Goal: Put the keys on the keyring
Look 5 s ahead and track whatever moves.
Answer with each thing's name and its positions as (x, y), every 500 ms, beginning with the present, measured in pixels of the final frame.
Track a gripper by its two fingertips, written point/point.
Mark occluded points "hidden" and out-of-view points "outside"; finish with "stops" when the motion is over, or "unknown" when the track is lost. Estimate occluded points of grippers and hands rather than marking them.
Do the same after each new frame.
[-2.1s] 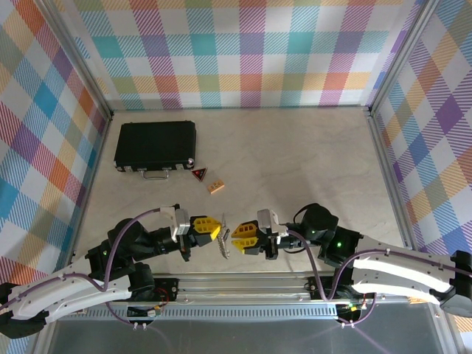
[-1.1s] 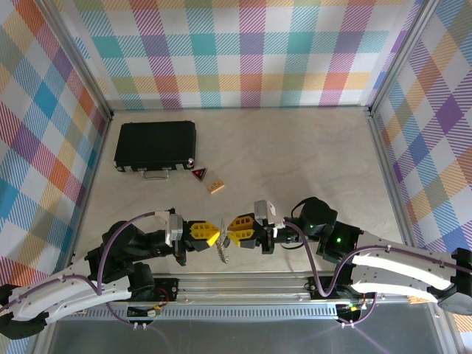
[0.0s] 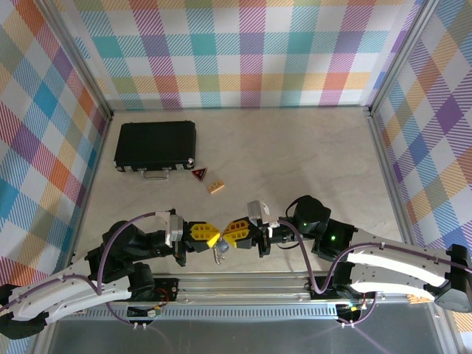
metal keyring holder plate: (220, 243) (223, 244) (222, 240) (220, 237) (213, 236) (209, 235) (209, 235) (210, 234) (211, 232) (212, 228) (213, 226)
key with black tag: (222, 245) (224, 246) (223, 244) (220, 240) (208, 228) (201, 221) stops
robot's left gripper: (221, 232)/(221, 233) (221, 233)/(221, 233) (221, 233)/(221, 234) (214, 226)/(216, 235) (206, 215)/(210, 220) (185, 205)/(194, 206) (184, 216)/(194, 215) (186, 221)/(194, 220) stops
robot's right gripper: (224, 237)/(224, 235) (224, 236)/(224, 233) (224, 235)/(224, 235) (225, 228)/(225, 228) (240, 228)/(243, 220) (233, 227)/(240, 217) (234, 227)/(240, 218) (235, 222)/(240, 213) (238, 220)/(242, 212) (241, 217)/(245, 209) (242, 216)/(246, 208)

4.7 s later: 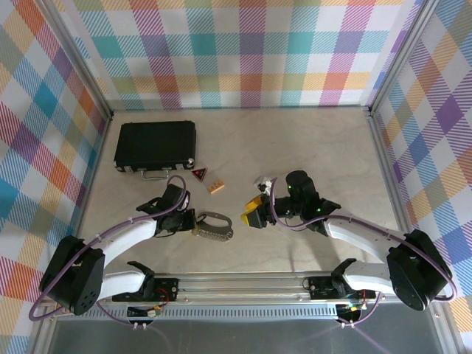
metal keyring holder plate: (213, 226) (213, 226) (213, 226) (213, 226) (215, 223) (217, 217) (233, 211) (238, 227) (207, 240) stops
key with black tag: (201, 218) (201, 219) (201, 219) (201, 219) (201, 218) (209, 215) (226, 212) (228, 222) (191, 236) stops
robot's left gripper: (190, 222)/(191, 221) (189, 222)/(192, 222) (189, 222)/(192, 222) (190, 221)/(192, 221) (191, 220)/(192, 220) (198, 213)/(199, 213) (220, 206)/(220, 206) (236, 208)/(236, 208) (229, 196)/(230, 196) (179, 205)/(189, 204) (167, 233)/(183, 226)
robot's right gripper: (242, 217)/(246, 208) (242, 216)/(246, 208) (243, 217)/(246, 208) (243, 217)/(247, 208) (244, 217)/(247, 208) (244, 217)/(247, 208) (255, 219)/(255, 206) (259, 222)/(258, 210) (245, 222)/(247, 208) (243, 228)/(248, 213) (240, 221)/(245, 210)

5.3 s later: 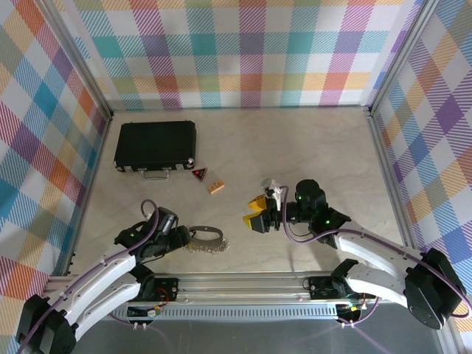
metal keyring holder plate: (204, 239) (204, 239) (211, 238) (229, 236) stops
key with black tag: (189, 235) hidden hidden (224, 225) (224, 225) (224, 225) (223, 225) (221, 225) stops
robot's left gripper: (168, 244)/(185, 237) (175, 246)/(190, 240) (180, 242)/(194, 240) (209, 220)/(220, 218) (211, 216)/(220, 217) (204, 217)/(215, 218) (202, 220)/(214, 222) (199, 224)/(211, 225) (198, 227)/(209, 228) (204, 219)/(215, 221) (205, 220)/(214, 221)
robot's right gripper: (244, 219)/(248, 207) (247, 217)/(251, 205) (249, 216)/(253, 204) (249, 215)/(253, 204) (250, 214)/(255, 203) (251, 213)/(255, 202) stops

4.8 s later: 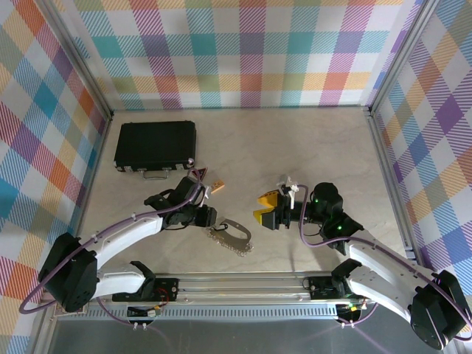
metal keyring holder plate: (232, 237) (232, 237) (232, 237) (232, 237) (232, 236) (235, 233) (238, 229) (241, 224) (242, 221) (239, 223) (241, 225)
key with black tag: (220, 227) (220, 227) (220, 227) (220, 227) (219, 228) (221, 226) (226, 224) (236, 221) (242, 221) (242, 225) (243, 228)
robot's left gripper: (204, 216)/(213, 217) (206, 224)/(214, 225) (205, 225)/(212, 226) (206, 225)/(211, 226) (207, 227)/(211, 227) (208, 227)/(209, 227) (219, 223)/(219, 223) (228, 214)/(228, 215) (235, 216)/(235, 217) (238, 219)/(238, 220) (239, 218)/(239, 219)
robot's right gripper: (255, 212)/(259, 201) (255, 212)/(259, 200) (256, 213)/(259, 201) (256, 212)/(259, 200) (256, 212)/(260, 200) (257, 212)/(261, 200) (257, 212)/(261, 200) (263, 215)/(265, 202) (256, 220)/(256, 204) (246, 224)/(246, 215) (243, 223)/(243, 221)

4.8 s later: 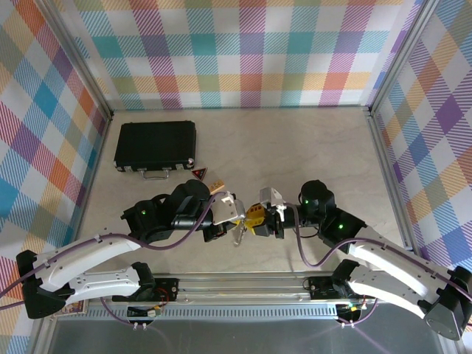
key with black tag: (243, 228) (243, 227) (243, 227) (244, 224) hidden hidden hidden (243, 218) stops
robot's left gripper: (238, 219)/(239, 220) (238, 218)/(238, 218) (237, 216)/(237, 216) (237, 211)/(238, 212) (238, 212)/(238, 212) (237, 211)/(237, 211) stops
robot's right gripper: (244, 224)/(245, 218) (243, 220)/(243, 220) (244, 221)/(244, 214) (241, 219)/(243, 209) (241, 218)/(243, 207) (240, 214)/(242, 207) (241, 210)/(242, 207) (242, 209)/(242, 209) (242, 209)/(242, 209) (241, 211)/(242, 208) (241, 213)/(242, 209)

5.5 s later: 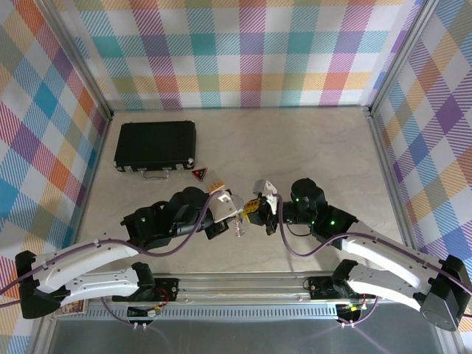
metal keyring holder plate: (237, 217) (234, 218) (235, 223) (239, 228) (241, 233) (241, 233) (240, 233) (238, 229) (241, 226) (241, 229) (240, 231)
key with black tag: (240, 219) (237, 220) (238, 223) (245, 229) stops
robot's left gripper: (236, 209)/(236, 210) (234, 211)/(234, 212) (237, 214)/(237, 214) (243, 223)/(243, 224) (246, 226)/(246, 226) (246, 226)/(246, 226) (243, 222)/(244, 227) (230, 216)/(234, 227) (237, 216)/(239, 227) (240, 220)/(241, 224) (241, 222)/(241, 223)
robot's right gripper: (242, 212)/(242, 212) (241, 212)/(241, 212) (241, 218)/(242, 213) (251, 228)/(253, 213) (250, 229)/(250, 221) (248, 229)/(248, 226) (247, 227)/(247, 227) stops

